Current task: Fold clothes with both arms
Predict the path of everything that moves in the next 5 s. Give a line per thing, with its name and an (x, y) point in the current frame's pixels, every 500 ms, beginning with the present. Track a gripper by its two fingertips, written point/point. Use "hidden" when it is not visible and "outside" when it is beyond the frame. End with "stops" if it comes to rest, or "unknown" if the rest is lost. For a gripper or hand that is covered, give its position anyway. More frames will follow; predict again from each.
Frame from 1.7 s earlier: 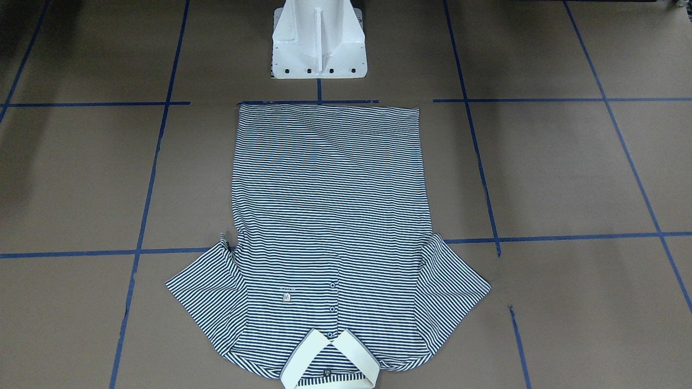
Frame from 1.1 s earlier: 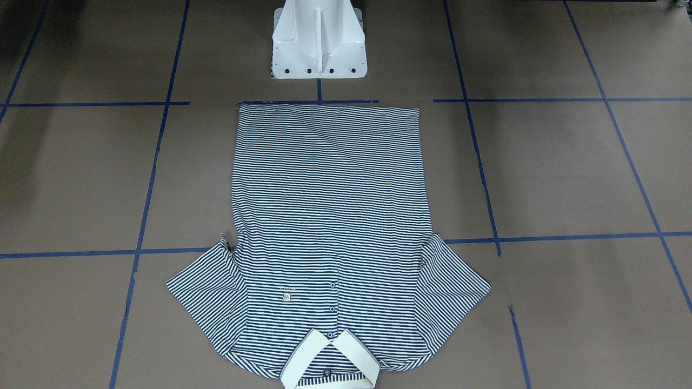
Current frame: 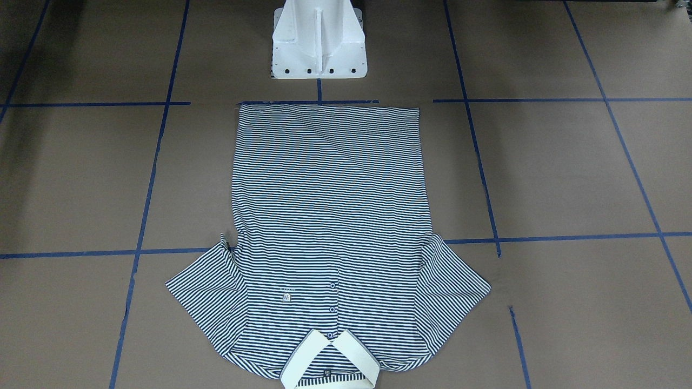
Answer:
robot's left gripper: outside outside outside/(663, 188) stops
robot's right gripper: outside outside (43, 256)/outside (132, 268)/(86, 269) (172, 277)/(136, 275) (184, 283)/(156, 281) (182, 284)/(160, 282) (181, 285)/(162, 283) (178, 286)/(166, 285) (174, 288)/(174, 288) (199, 296)/(199, 296)

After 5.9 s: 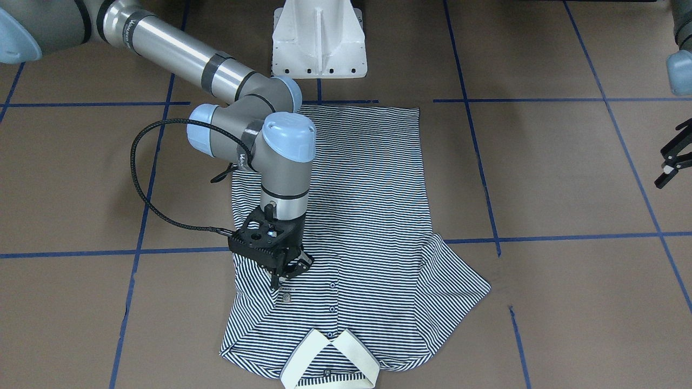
robot's left gripper: outside/(659, 187) outside/(659, 188) (658, 223)/(611, 201) (578, 256)/(547, 247) (524, 287)/(496, 284) (502, 295)/(478, 293) (495, 293)/(473, 291) (490, 291)/(471, 289) (477, 290)/(476, 290) (452, 285)/(451, 285) (389, 283)/(389, 283)
robot's right gripper: (276, 289)/(276, 289) (294, 291)/(274, 284) (253, 292)/(204, 287) (93, 261)/(39, 271) (14, 229)/outside (10, 227)/outside stops

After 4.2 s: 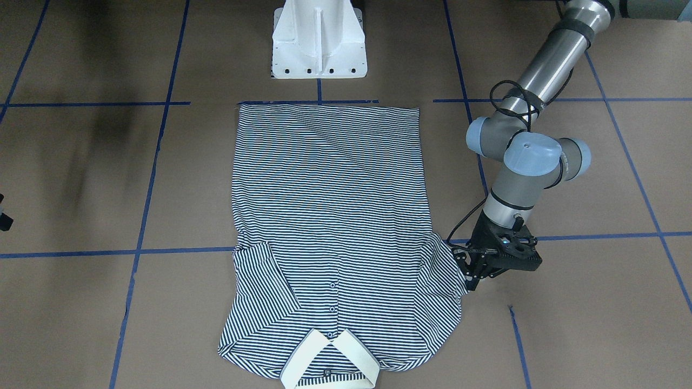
robot's left gripper: (470, 288)/(469, 288) (424, 281)/(424, 281) (385, 284)/(382, 284) (395, 269)/(358, 267) (409, 219)/(368, 210) (414, 155)/(377, 146) (427, 129)/(395, 125) (428, 124)/(407, 123) (427, 121)/(408, 119) (422, 118)/(407, 117) (420, 116)/(406, 115)
robot's right gripper: (7, 229)/outside (8, 229)/outside (8, 230)/outside (21, 223)/outside (116, 173)/(76, 177) (193, 123)/(164, 120) (220, 112)/(197, 109) stops

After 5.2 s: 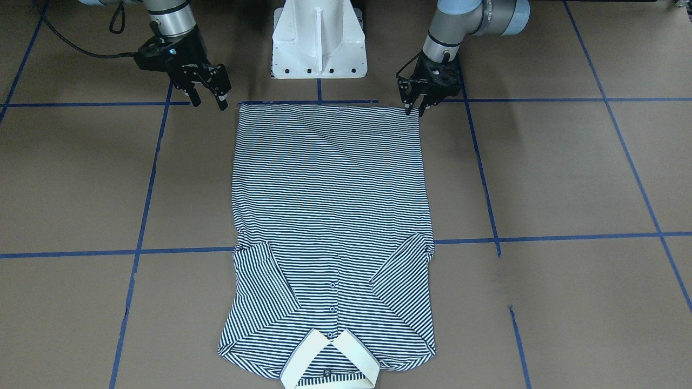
striped polo shirt: (330, 245) (330, 245) (330, 245) (330, 245) (329, 244) (329, 243) (323, 225) (322, 227) stops
robot's left gripper: (419, 116)/(406, 115) (411, 114)/(410, 114) (404, 110)/(404, 110) (400, 109)/(399, 108) (400, 109)/(399, 109) (399, 108)/(399, 108) (397, 62)/(397, 62) (397, 31)/(396, 31) (419, 118)/(418, 117) (426, 192)/(425, 192) (430, 244)/(429, 244)
robot's right gripper: (225, 111)/(200, 108) (230, 109)/(208, 106) (252, 112)/(234, 108) (252, 115)/(236, 110) (250, 117)/(238, 114) (246, 113)/(246, 113) (221, 71)/(220, 71) (199, 35)/(199, 35) (197, 112)/(196, 112) (209, 207)/(208, 207) (221, 270)/(220, 269)

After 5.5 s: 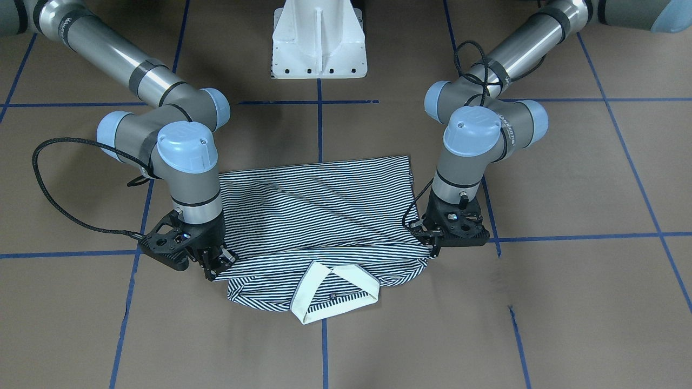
striped polo shirt: (321, 232) (321, 232) (320, 232) (320, 232) (320, 232) (320, 232) (326, 235) (351, 252) (380, 273) (399, 286) (399, 286)
robot's left gripper: (433, 254)/(433, 254) (441, 245)/(421, 243) (447, 203)/(409, 194) (417, 172)/(398, 170) (412, 168)/(397, 167) (403, 165)/(401, 165) (418, 177)/(418, 177) (475, 246)/(474, 246) (513, 327)/(513, 327) (562, 342)/(531, 338) (580, 339)/(529, 329)
robot's right gripper: (214, 280)/(213, 280) (216, 286)/(198, 280) (202, 264)/(159, 262) (198, 255)/(154, 255) (197, 256)/(153, 255) (196, 256)/(152, 255) (196, 256)/(152, 255) (196, 257)/(152, 255) (195, 258)/(151, 256) (216, 265)/(174, 259) (289, 292)/(260, 279)

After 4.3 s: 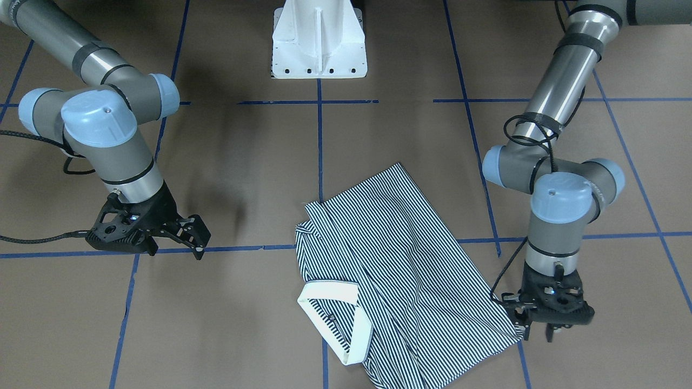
striped polo shirt: (399, 286) (399, 286) (399, 286) (399, 286) (399, 286) (400, 286) (390, 282) (364, 271) (338, 260) (320, 253) (320, 253)
robot's left gripper: (545, 339)/(529, 337) (580, 339)/(529, 330) (580, 339)/(529, 329) (580, 338)/(529, 329) (579, 338)/(529, 329) (580, 338)/(529, 329) (579, 337)/(528, 327) (574, 336)/(523, 325) (565, 333)/(515, 323) (556, 327)/(507, 316) (553, 325)/(504, 314)
robot's right gripper: (201, 259)/(158, 256) (269, 285)/(235, 272) (310, 301)/(285, 287) (314, 298)/(290, 285) (317, 299)/(298, 287) (313, 300)/(304, 295) (314, 296)/(312, 295) (277, 262)/(274, 261) (245, 225)/(243, 225) (238, 217)/(226, 213) (270, 184)/(232, 175)

